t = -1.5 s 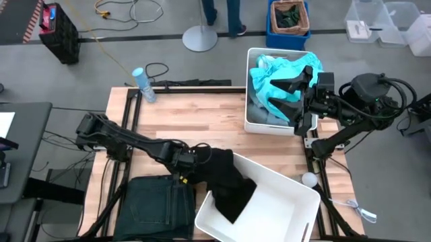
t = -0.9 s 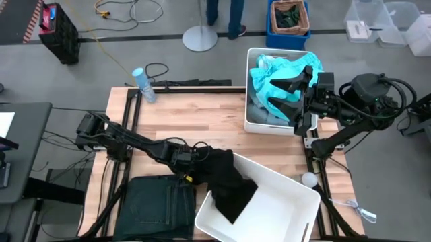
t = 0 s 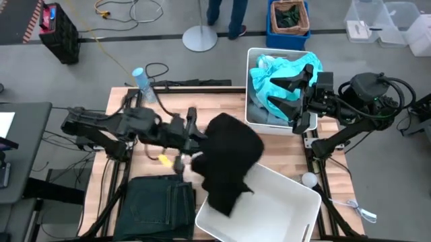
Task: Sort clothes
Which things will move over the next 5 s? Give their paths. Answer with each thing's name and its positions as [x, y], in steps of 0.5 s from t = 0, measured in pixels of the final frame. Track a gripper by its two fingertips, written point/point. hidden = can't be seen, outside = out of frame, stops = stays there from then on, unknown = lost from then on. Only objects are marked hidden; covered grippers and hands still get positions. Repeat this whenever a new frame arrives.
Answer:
black garment: [228, 161] [235, 174] [242, 186] [244, 193] [242, 196] [242, 196] [242, 196] [242, 196] [242, 200] [242, 203] [243, 205]
robot's left gripper: [218, 144]/[218, 144] [250, 182]/[250, 183] [264, 190]/[262, 201] [225, 164]/[227, 178] [211, 176]/[213, 189] [208, 176]/[209, 188] [212, 180]/[212, 187] [216, 175]/[216, 175] [232, 203]/[232, 203] [243, 198]/[241, 202] [203, 170]/[202, 181]
robot's right gripper: [268, 98]/[270, 81] [267, 98]/[270, 81] [265, 103]/[269, 85] [265, 108]/[268, 90] [258, 110]/[262, 93] [242, 117]/[246, 101] [240, 118]/[244, 104] [239, 116]/[244, 102] [238, 109]/[243, 96] [236, 107]/[242, 94] [234, 109]/[240, 96]

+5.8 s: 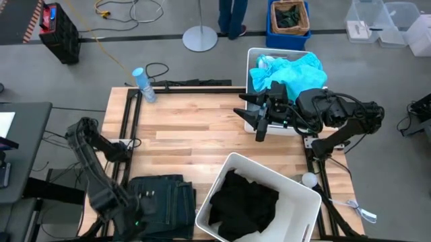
dark blue jeans: [157, 208] [157, 208] [158, 206] [161, 200] [165, 193] [170, 186] [183, 147] [220, 189] [267, 198] [263, 204] [260, 209]
robot's left gripper: [149, 208]/[148, 223] [139, 233]/outside [143, 229]/outside [142, 221]/[145, 228] [146, 216]/[146, 217] [147, 176]/[147, 177] [151, 141]/[151, 142] [196, 162]/[196, 163] [246, 179]/[246, 180] [265, 201]/[265, 202] [263, 196]/[263, 198]
robot's right gripper: [234, 109]/[240, 96] [234, 109]/[240, 96] [234, 110]/[240, 96] [234, 111]/[240, 97] [234, 110]/[240, 97] [234, 110]/[240, 96] [233, 116]/[237, 102] [266, 93]/[264, 77] [274, 92]/[271, 75] stops

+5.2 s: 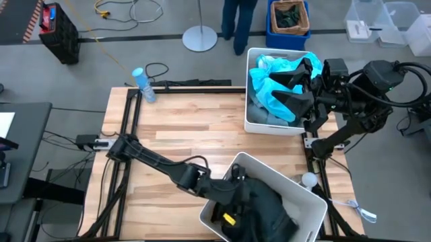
robot's left gripper: [259, 199]/[258, 208] [251, 185]/[251, 202] [217, 154]/[217, 155] [184, 135]/[184, 135] [175, 140]/[175, 140] [178, 143]/[178, 143] [176, 138]/[176, 138] [173, 137]/[173, 137] [171, 136]/[171, 136] [167, 137]/[167, 137] [167, 136]/[167, 136]
robot's right gripper: [273, 93]/[270, 76] [269, 99]/[267, 82] [260, 121]/[259, 102] [247, 179]/[247, 164] [245, 162]/[245, 161] [258, 144]/[258, 144] [259, 146]/[259, 146] [265, 148]/[265, 148] [262, 148]/[262, 148] stops

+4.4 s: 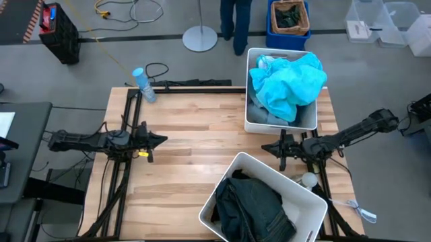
robot's right gripper: [261, 147]/[261, 147] [261, 147]/[261, 147] [264, 144]/[264, 144] [270, 149]/[270, 149] stops

